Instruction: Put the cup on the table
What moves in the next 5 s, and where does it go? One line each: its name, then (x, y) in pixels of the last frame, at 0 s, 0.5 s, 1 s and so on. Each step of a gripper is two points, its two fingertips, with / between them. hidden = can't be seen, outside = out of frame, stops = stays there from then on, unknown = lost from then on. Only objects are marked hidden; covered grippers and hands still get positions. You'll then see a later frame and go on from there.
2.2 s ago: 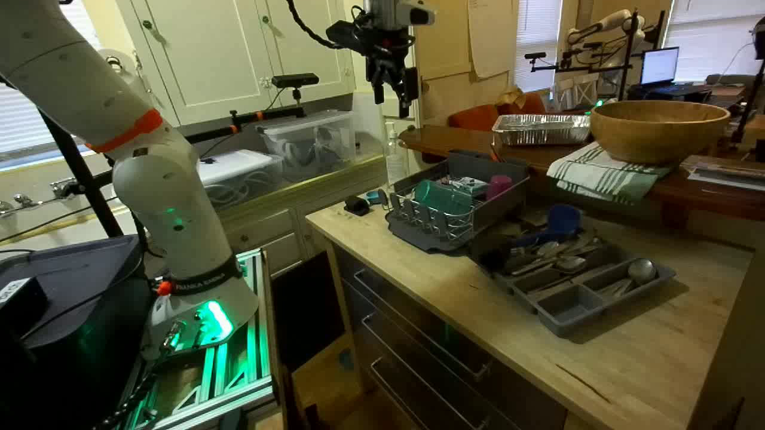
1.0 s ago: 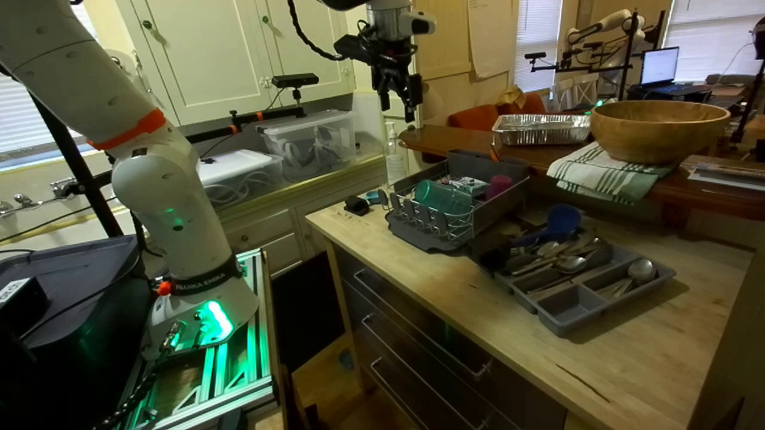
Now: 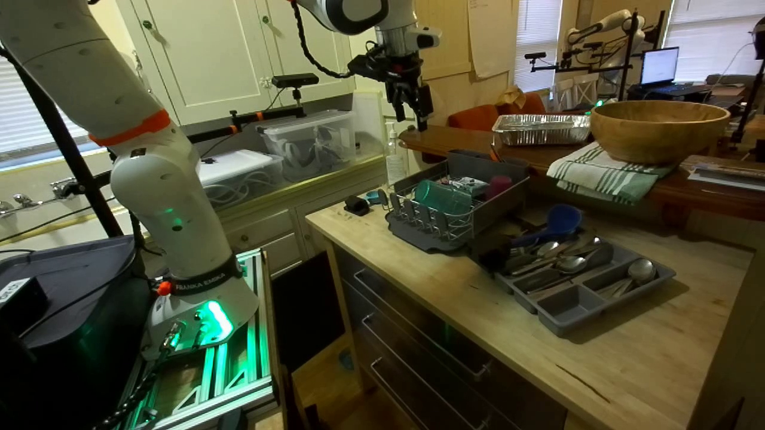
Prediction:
gripper: (423, 131)/(402, 122) (425, 132)/(404, 124) (424, 140)/(403, 133) (424, 139)/(403, 133) (424, 139)/(403, 133) (424, 139)/(403, 133) (432, 143)/(410, 141) (427, 156)/(408, 152) (433, 157)/(414, 152) (433, 181)/(417, 176) (426, 195)/(412, 190)

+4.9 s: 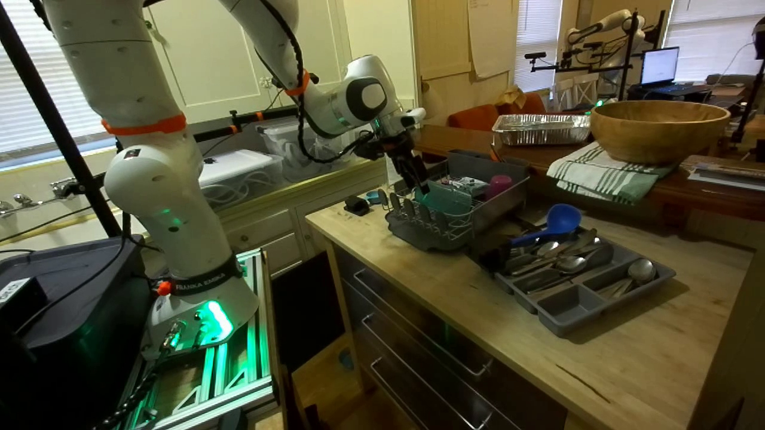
teal plastic cup: (443, 199) (443, 199) (445, 199) (429, 184) (423, 154) (388, 158) (354, 167) (341, 178) (337, 187) (330, 201) (342, 210)
gripper: (426, 193)/(412, 188) (430, 197)/(416, 192) (433, 197)/(420, 194) (418, 180)/(405, 178) (415, 148)/(400, 146) (382, 147)/(367, 145) (347, 153)/(330, 150) (337, 167)/(320, 163) (335, 171)/(318, 168) (329, 187)/(313, 185) (342, 197)/(325, 196)

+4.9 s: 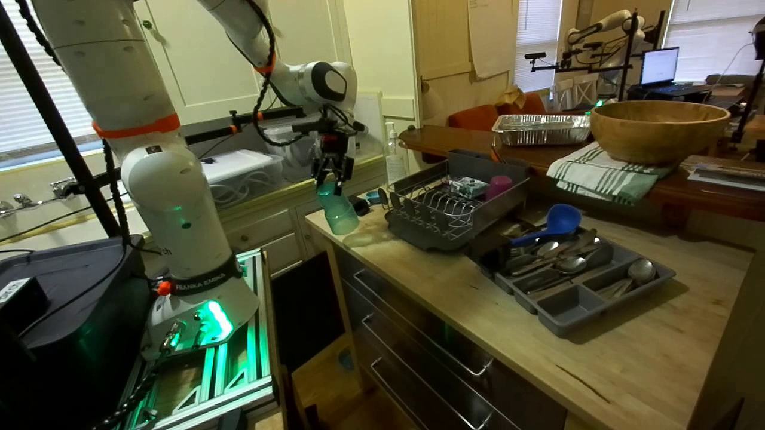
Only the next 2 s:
teal plastic cup: (338, 209) (353, 214) stops
gripper: (337, 195)/(320, 194) (354, 197)/(336, 196) (360, 198)/(341, 197) (364, 195)/(340, 193) (358, 174)/(336, 177)

